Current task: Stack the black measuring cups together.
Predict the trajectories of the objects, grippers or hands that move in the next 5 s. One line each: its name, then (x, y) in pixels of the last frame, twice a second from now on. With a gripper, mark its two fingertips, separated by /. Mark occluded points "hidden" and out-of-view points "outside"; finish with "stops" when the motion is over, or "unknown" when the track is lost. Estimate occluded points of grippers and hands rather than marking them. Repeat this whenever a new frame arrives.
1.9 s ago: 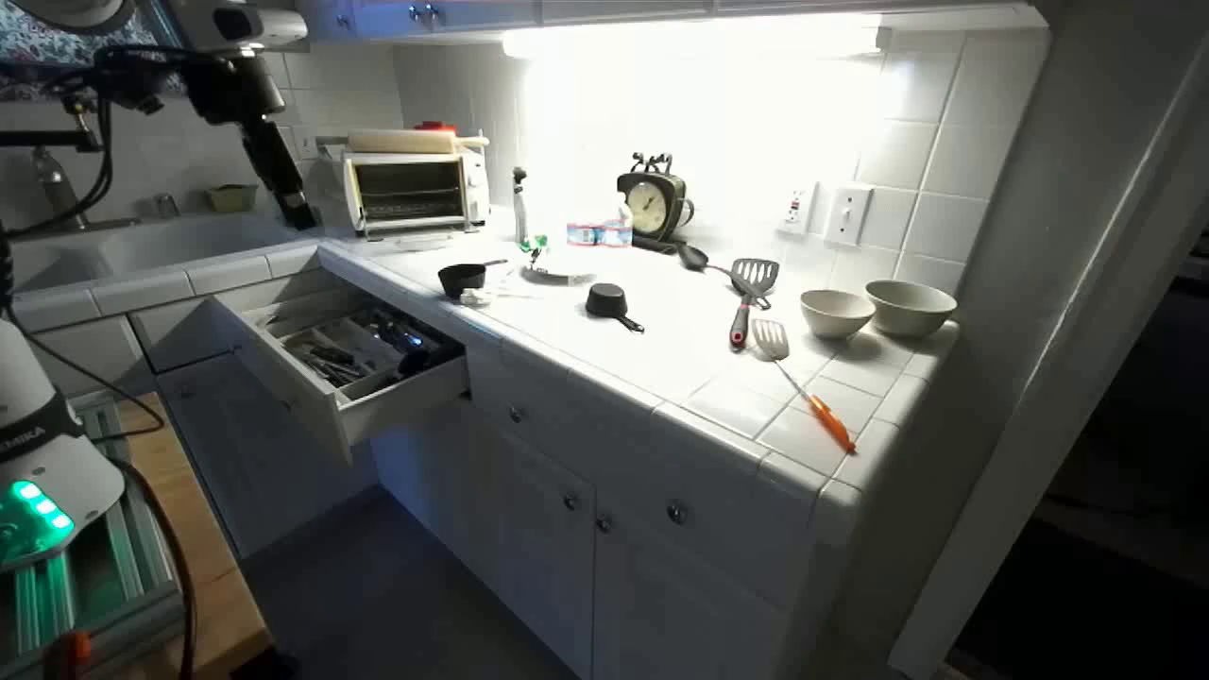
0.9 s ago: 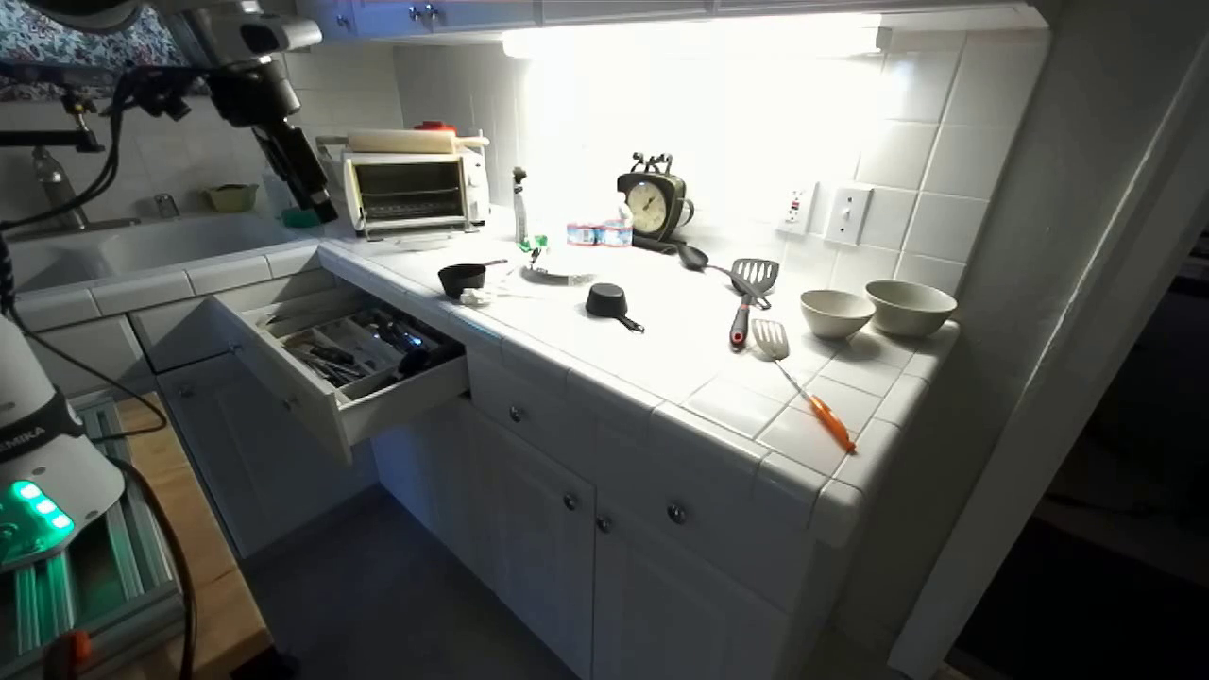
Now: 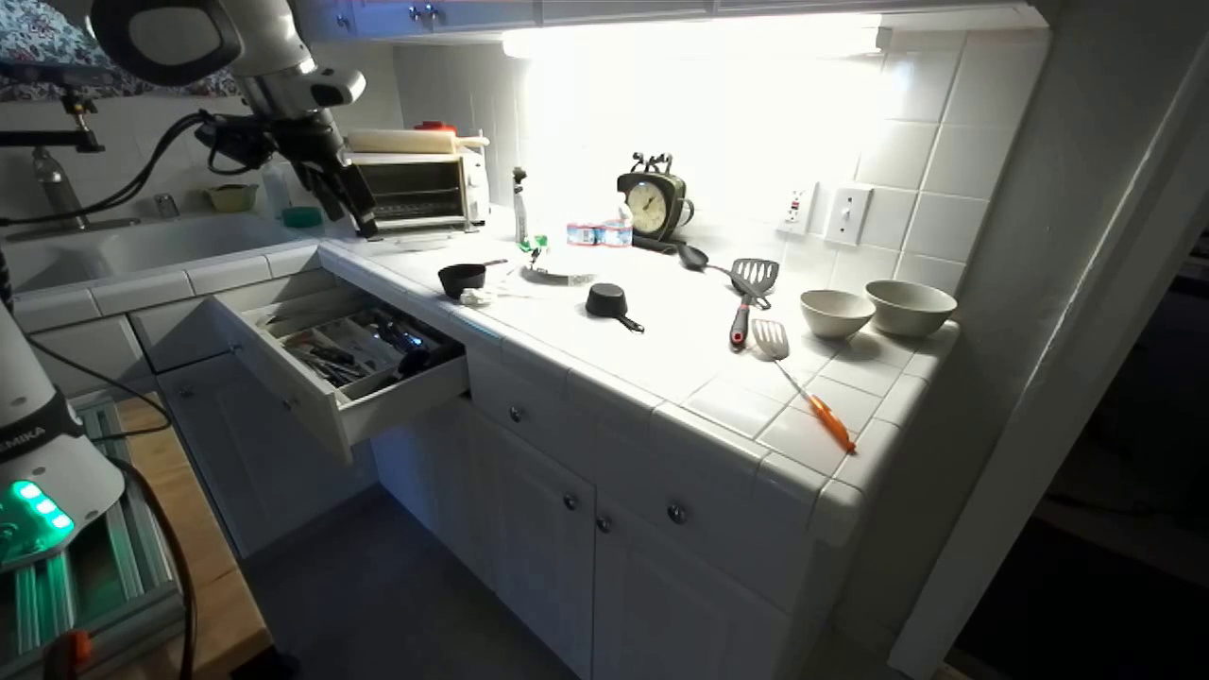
gripper: (372, 235)/(341, 220) (374, 234)/(344, 220) (383, 254)/(365, 240) (409, 260)/(382, 248) (440, 263)/(410, 252) (449, 268)/(418, 258) (451, 269)/(424, 257) (465, 269)/(438, 256) (485, 270)/(458, 257) (495, 270)/(469, 258) (500, 271)/(475, 258)

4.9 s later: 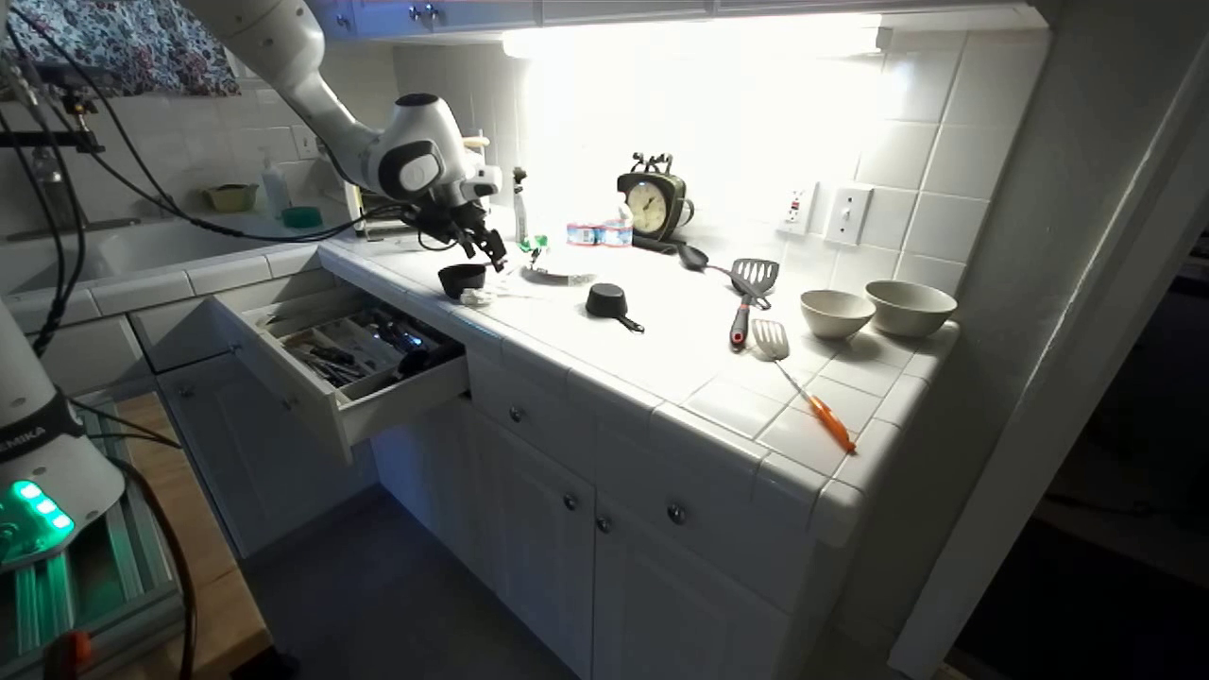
black measuring cup with red-accented handle: (463, 278) (463, 278) (463, 278) (461, 277) (468, 274) (478, 270) (488, 267) (503, 270) (515, 269) stops
gripper: (500, 270)/(474, 258) (501, 272)/(478, 260) (497, 272)/(488, 267) (501, 273)/(495, 269) (509, 269)/(504, 265) (516, 267)/(511, 263) (531, 264)/(526, 259) (549, 268)/(546, 262) (563, 265)/(558, 260) stops

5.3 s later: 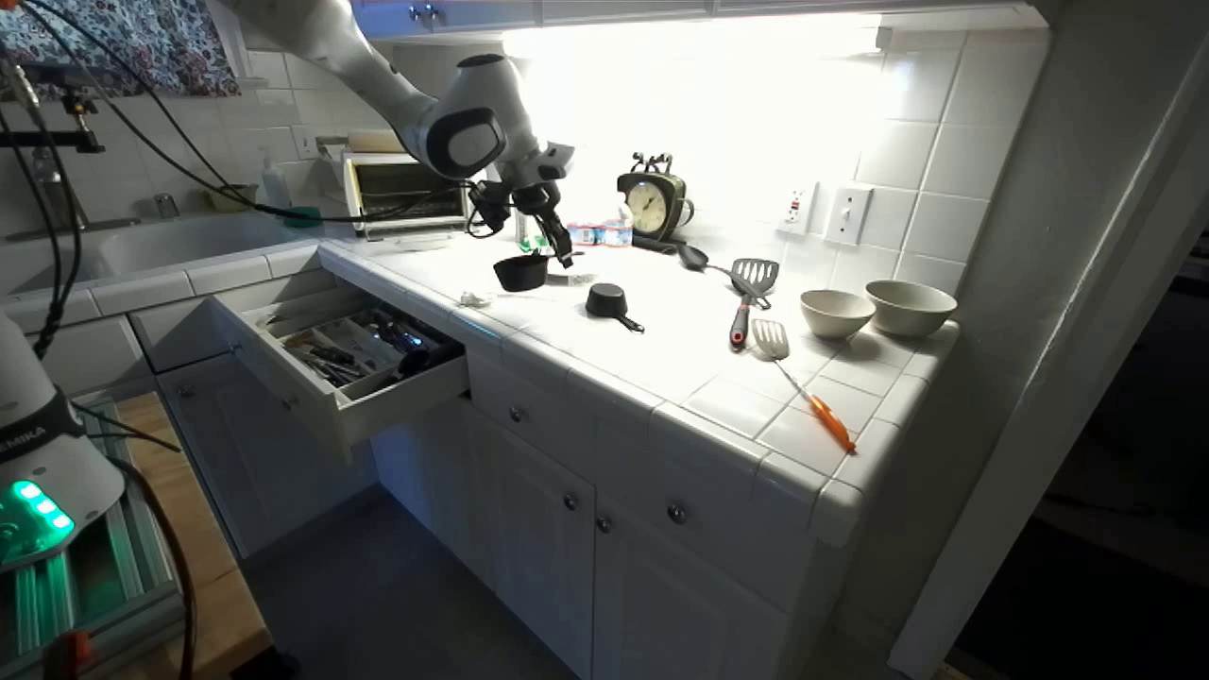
black measuring cup with red-accented handle: (523, 270) (545, 268) (561, 268) (575, 267) (587, 267) (591, 269) (594, 271) (595, 273) (600, 272) stops
gripper: (569, 267)/(565, 262) (590, 266)/(586, 260) (605, 265)/(602, 259) (620, 260)/(617, 254) (629, 261)/(624, 256) (634, 262)/(629, 256) (635, 268)/(630, 262) (635, 270)/(630, 264) (640, 266)/(635, 261) stops

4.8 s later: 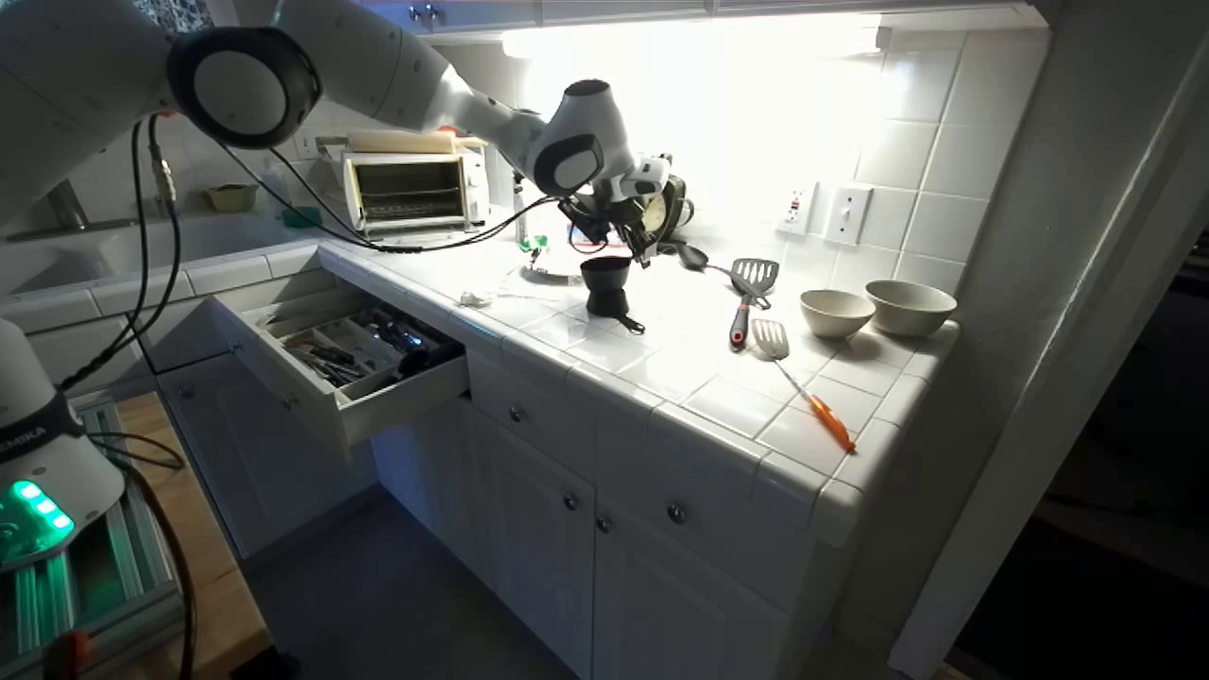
gripper: (646, 269)/(641, 263) (649, 270)/(643, 265) (650, 272)/(642, 265) (656, 273)/(636, 256) (662, 267)/(639, 248) (673, 251)/(648, 234) (668, 239)/(640, 224) (654, 239)/(625, 229) (610, 243)/(581, 231) (585, 247)/(558, 234) (584, 247)/(557, 234)

